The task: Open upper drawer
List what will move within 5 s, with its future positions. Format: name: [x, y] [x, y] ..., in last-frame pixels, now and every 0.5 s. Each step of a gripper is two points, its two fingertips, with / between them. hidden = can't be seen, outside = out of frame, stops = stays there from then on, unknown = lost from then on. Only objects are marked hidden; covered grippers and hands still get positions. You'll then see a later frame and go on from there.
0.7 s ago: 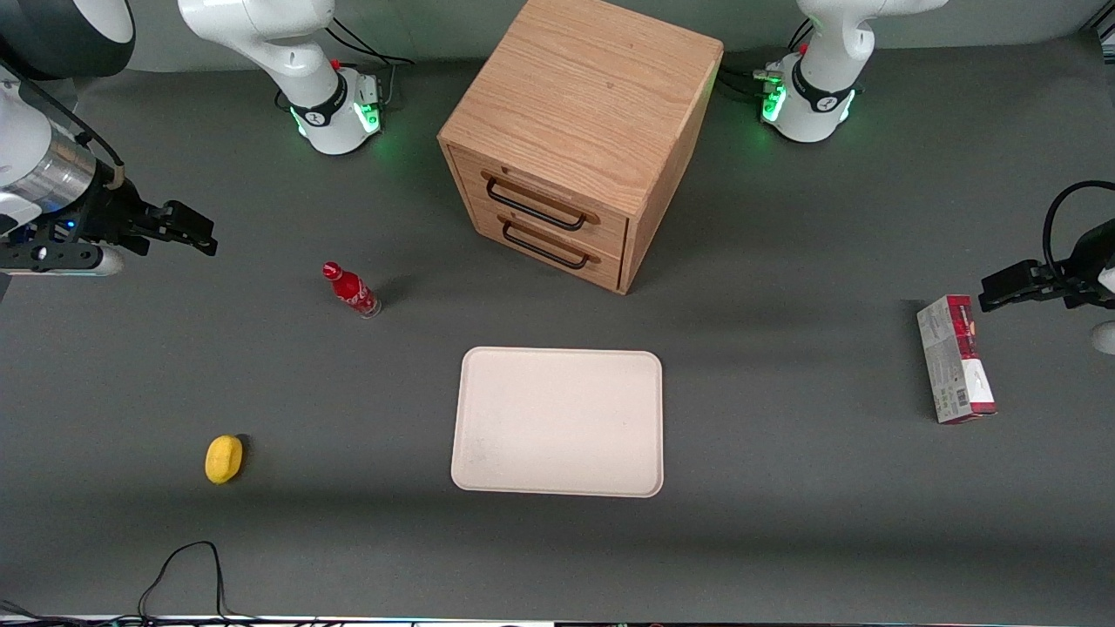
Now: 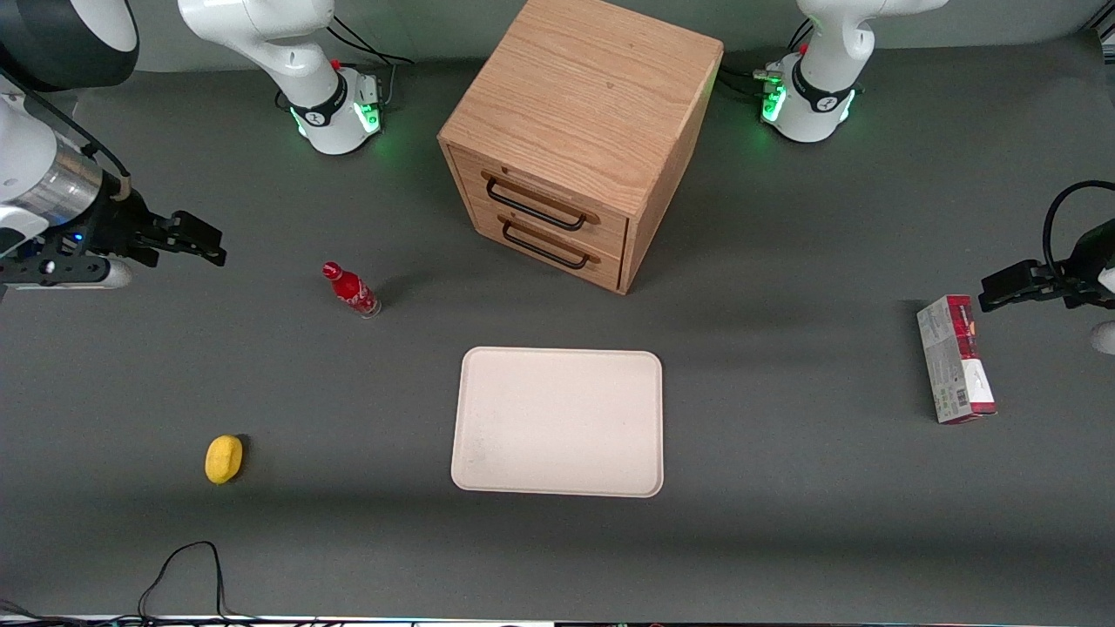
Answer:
wooden upper drawer with black handle: [571, 138] [571, 138] [571, 138] [571, 138] [571, 138] [571, 138] [571, 138] [568, 144] [548, 182] [528, 219] [512, 248]
gripper: [160, 261]/[222, 260] [274, 267]/[338, 250] [402, 236]/[455, 198] [459, 236]/[492, 184] [487, 238]/[514, 187] [497, 253]/[522, 204] [508, 252]/[532, 203] [509, 260]/[532, 212] [489, 293]/[515, 246] [457, 346]/[485, 298] [428, 384]/[461, 337]

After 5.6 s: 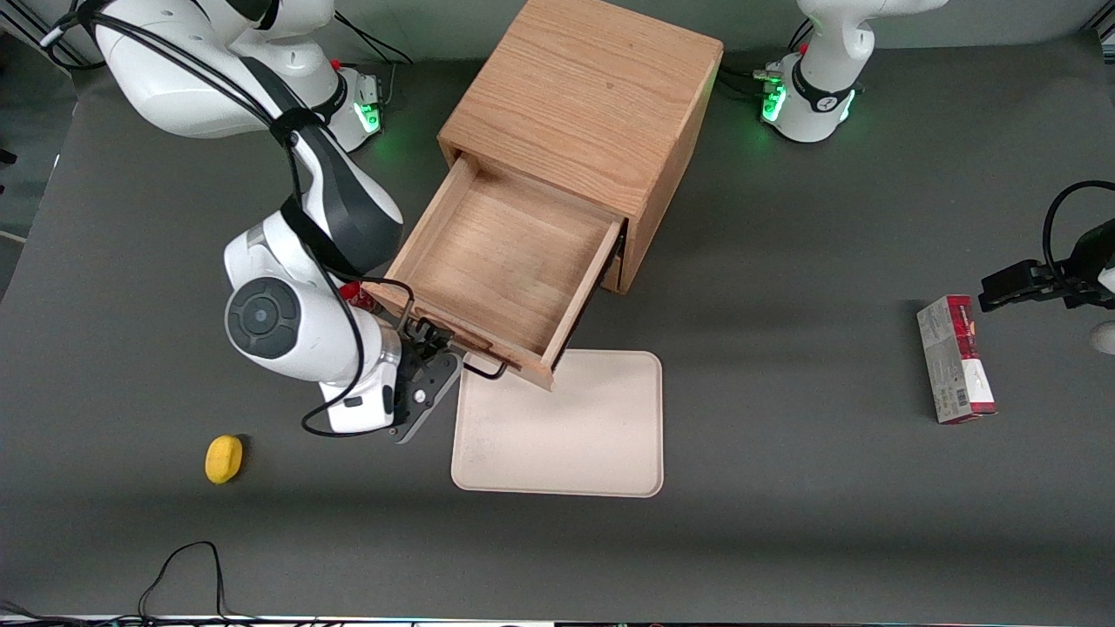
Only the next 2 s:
gripper: [411, 402]/[447, 355] [335, 419]/[385, 372] [235, 327]/[299, 300] [172, 237]/[235, 228] [164, 221]/[226, 217]

